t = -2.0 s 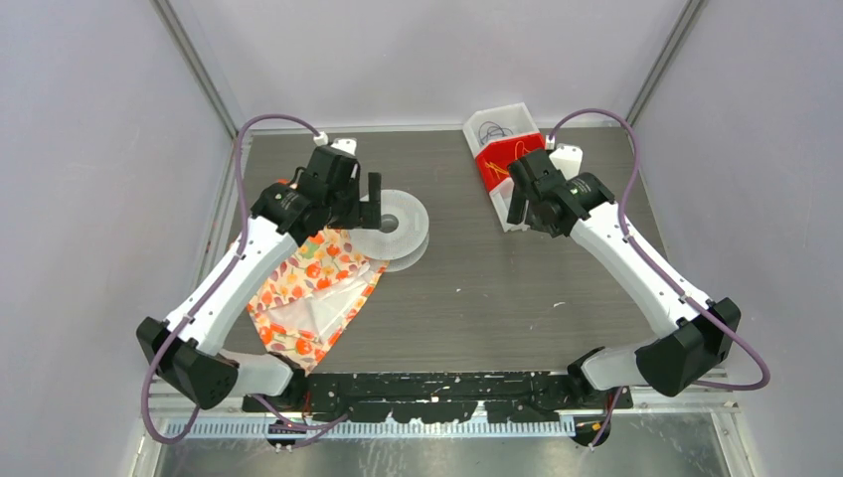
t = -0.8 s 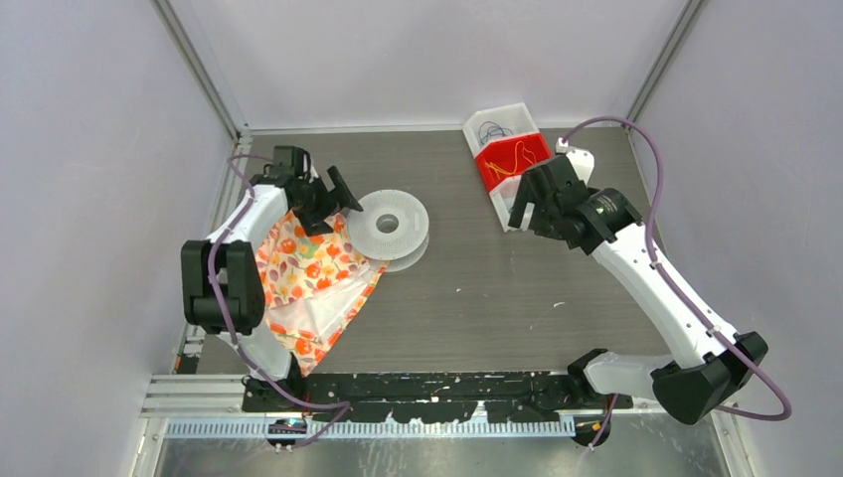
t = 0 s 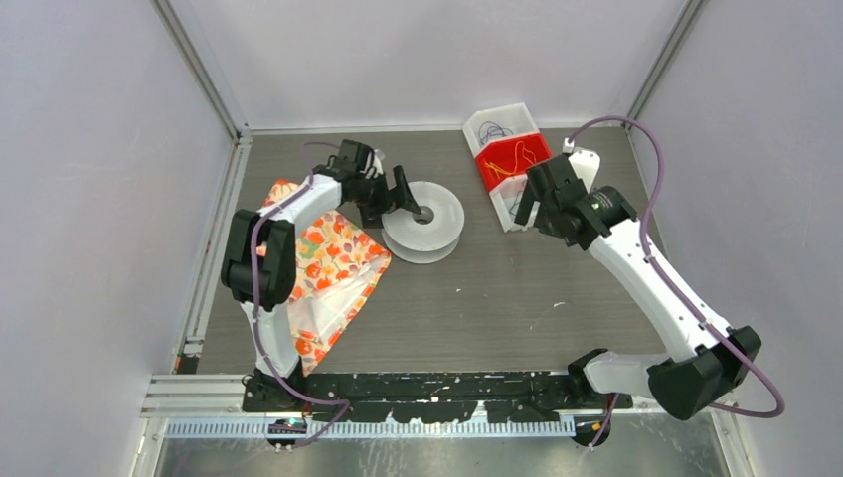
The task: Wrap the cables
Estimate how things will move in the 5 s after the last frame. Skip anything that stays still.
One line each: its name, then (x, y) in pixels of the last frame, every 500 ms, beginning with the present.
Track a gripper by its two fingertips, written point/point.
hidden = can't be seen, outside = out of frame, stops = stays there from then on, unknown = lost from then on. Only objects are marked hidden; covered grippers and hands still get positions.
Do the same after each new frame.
white plastic spool: (423, 221) (437, 224) (437, 224) (437, 224) (437, 224) (437, 224) (437, 224) (437, 224) (437, 224) (439, 220) (441, 208)
yellow cable: (508, 161) (508, 161) (508, 161) (506, 161) (501, 162) (511, 153) (502, 143) (499, 169) (507, 167) stops
robot's left gripper: (391, 226)/(419, 211) (380, 230)/(413, 224) (368, 195)/(404, 191) (364, 196)/(400, 191) (362, 202)/(398, 197) (375, 185)/(409, 179) (408, 161)/(429, 151) (390, 164)/(417, 155) (382, 235)/(407, 220) (400, 229)/(415, 218) (413, 196)/(415, 195)
robot's right gripper: (531, 217)/(574, 229) (528, 167)/(563, 185) (496, 153)/(516, 177) (489, 154)/(496, 176) (494, 173)/(494, 174) (521, 120)/(521, 120) (542, 105)/(542, 105) (550, 134)/(550, 134) (563, 141)/(563, 141) (562, 148)/(562, 148) (562, 149)/(562, 149)

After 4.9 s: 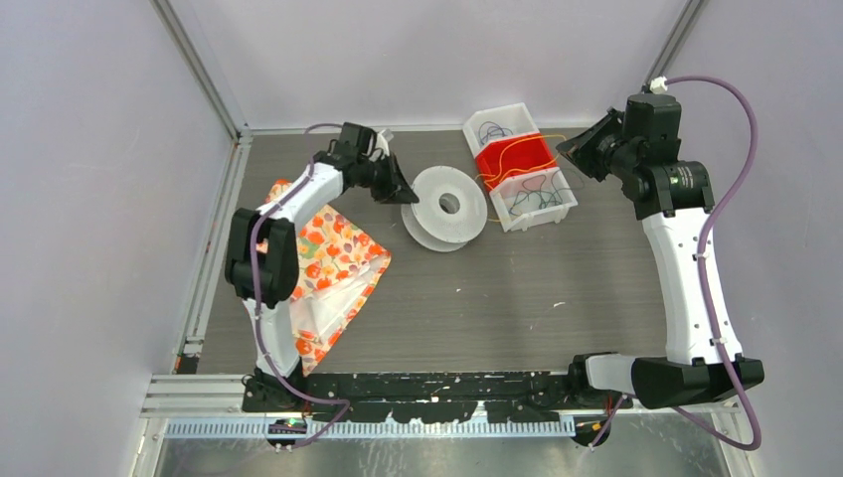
white plastic spool: (444, 208) (422, 208) (425, 213) stops
yellow cable: (508, 163) (504, 166) (501, 169) (501, 169) (491, 176) (475, 183) (470, 186) stops
robot's left gripper: (414, 201)/(415, 200) (422, 201)/(423, 201) (423, 213)/(436, 217) (407, 200)/(424, 205) (373, 211)/(401, 216) (393, 218)/(416, 221) (390, 220)/(410, 221) (393, 216)/(411, 218) (389, 215)/(409, 217) (383, 210)/(406, 214) (380, 208)/(405, 214)
robot's right gripper: (562, 148)/(562, 148) (562, 149)/(562, 149) (563, 154)/(563, 154) (563, 154)/(563, 154) (554, 154)/(554, 154) (480, 155)/(480, 155) (466, 145)/(466, 145) (452, 140)/(452, 140) (443, 148)/(443, 148) (466, 140)/(466, 140) (459, 155)/(459, 155)

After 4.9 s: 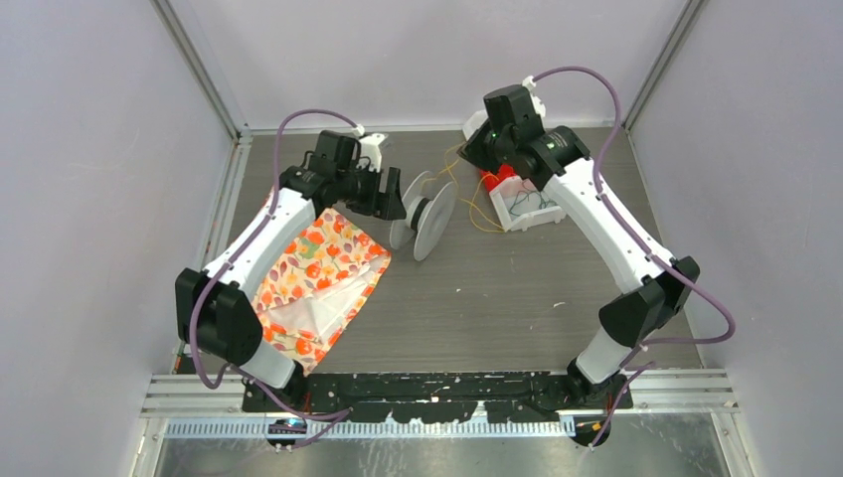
robot's left gripper: (380, 208)/(405, 214) (385, 204)/(409, 209) (389, 196)/(411, 203) (390, 201)/(412, 207) (390, 200)/(410, 205) (393, 203)/(412, 208) (395, 206)/(409, 210) (398, 207)/(408, 209) stops
robot's right gripper: (461, 154)/(461, 154) (442, 158)/(442, 158) (434, 159)/(434, 159) (430, 158)/(430, 158) (426, 164)/(426, 164) (426, 163)/(426, 163) (428, 164)/(428, 164) (436, 165)/(436, 165) stops

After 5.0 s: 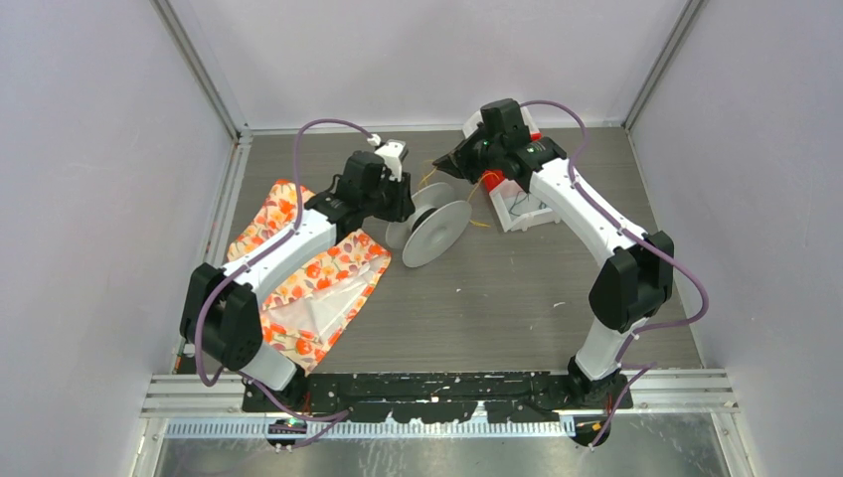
white plastic spool: (428, 224) (428, 223) (429, 219) (430, 221) (431, 224) (432, 228) (433, 231) (433, 223) (431, 220) (409, 194) (384, 196)
yellow cable: (461, 190) (461, 191) (459, 189) (459, 189) (458, 188) (457, 189) (458, 190) (456, 191) (452, 196) (447, 193) (416, 185)
robot's left gripper: (403, 206)/(413, 208) (403, 207)/(413, 209) (405, 208)/(411, 209) (408, 210)/(409, 211) (407, 212)/(413, 213) (407, 213)/(416, 215) (404, 213)/(421, 217) (411, 215)/(415, 216) (410, 218)/(411, 218) (384, 180)/(385, 181) (354, 183)/(355, 184)
robot's right gripper: (435, 166)/(435, 166) (434, 170)/(434, 170) (443, 171)/(443, 171) (447, 173)/(447, 173) (445, 171)/(445, 171) (443, 171)/(443, 171) (442, 170)/(442, 170) (442, 174)/(442, 174) (451, 166)/(459, 183) (489, 180)/(506, 190) (439, 243)/(457, 233)

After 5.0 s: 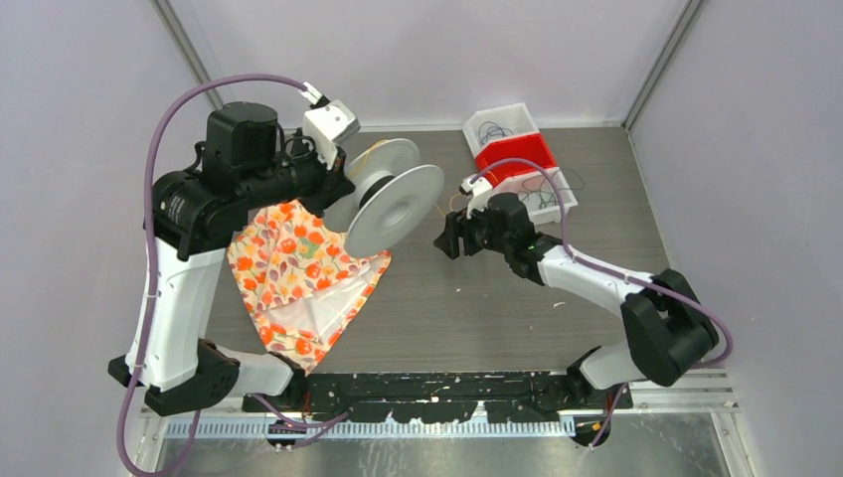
white plastic spool: (382, 196) (379, 203) (377, 200) (378, 200) (377, 201) (377, 203) (381, 198) (378, 157) (351, 133) (362, 136) (389, 176)
yellow cable: (414, 184) (394, 194) (381, 203) (386, 201) (396, 199) (427, 157) (436, 179) (418, 191) (379, 207) (379, 203) (405, 175)
robot's left gripper: (353, 184)/(355, 185) (351, 189)/(352, 191) (348, 187)/(350, 188) (349, 186)/(350, 187) (348, 187)/(350, 188) (348, 191)/(349, 192) (352, 185)/(353, 187) (348, 149)/(350, 149) (327, 142)/(329, 141) (344, 139)/(346, 139) (369, 170)/(371, 170)
robot's right gripper: (437, 242)/(456, 232) (433, 223)/(454, 211) (419, 224)/(439, 211) (391, 259)/(407, 244) (407, 248)/(407, 248) (507, 188)/(508, 188) (524, 224)/(524, 224) (457, 252)/(457, 252) (414, 278)/(414, 278) (409, 270)/(409, 270) (427, 189)/(427, 189)

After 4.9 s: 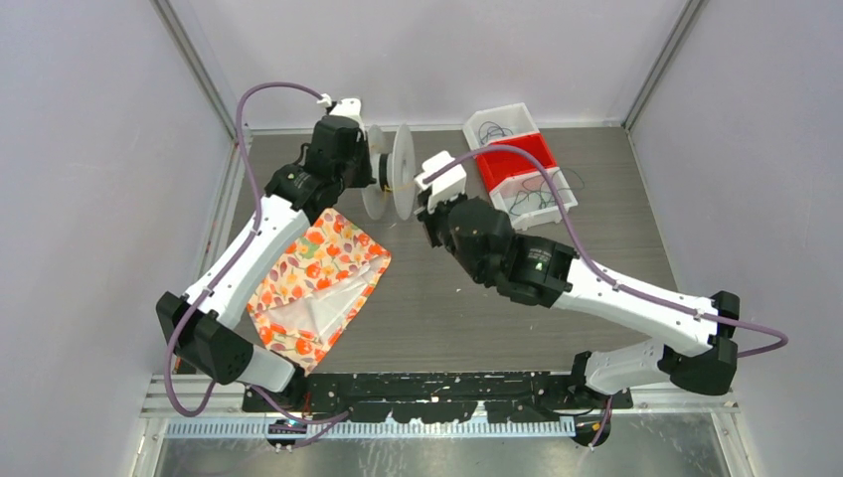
white plastic spool: (387, 173) (401, 198) (411, 220) (399, 195) (392, 162) (390, 137) (383, 115) (382, 110) stops
yellow cable: (402, 177) (420, 172) (428, 186) (414, 209) (414, 177) (404, 157) (402, 133) stops
robot's left gripper: (367, 167)/(368, 167) (386, 194)/(387, 195) (389, 206)/(390, 207) (376, 177)/(378, 178) (363, 147)/(364, 147) (358, 125)/(359, 125) (349, 108)/(350, 108) stops
robot's right gripper: (421, 200)/(422, 200) (453, 158)/(453, 157) (467, 174)/(468, 174) (458, 221)/(479, 215) (453, 238)/(476, 234) (435, 230)/(455, 226) (418, 228)/(440, 227) (413, 217)/(433, 218) (409, 211)/(430, 212) (409, 204)/(420, 206) (415, 204)/(415, 204)

